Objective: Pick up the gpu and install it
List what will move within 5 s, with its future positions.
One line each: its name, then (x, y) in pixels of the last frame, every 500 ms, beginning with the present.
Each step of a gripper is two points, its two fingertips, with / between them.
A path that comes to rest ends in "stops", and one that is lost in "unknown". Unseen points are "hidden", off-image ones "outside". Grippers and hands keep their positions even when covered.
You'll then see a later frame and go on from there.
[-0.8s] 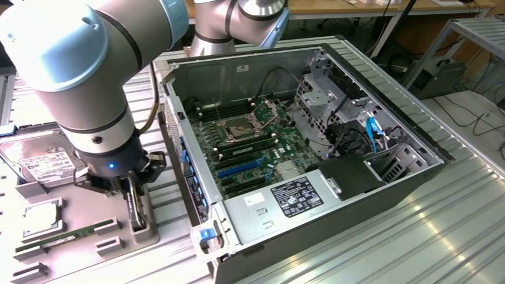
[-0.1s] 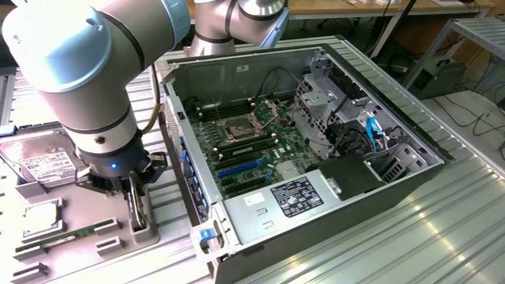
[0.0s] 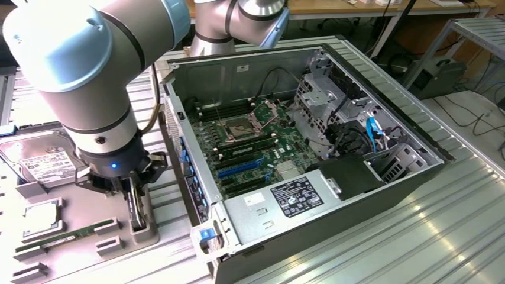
graphics card: (133, 198) (133, 198) (133, 198) (133, 197) (130, 189) (127, 181) (124, 173) (121, 164) (118, 155) (114, 145) (112, 138)
gripper: (143, 192)/(132, 195) (143, 192)/(132, 195) (143, 192)/(132, 195) (143, 191)/(132, 194) (141, 184)/(129, 187) (138, 177)/(126, 180) (136, 170)/(123, 173) (133, 162)/(120, 165) (130, 153)/(116, 156) (127, 144)/(112, 146) (123, 133)/(108, 135)

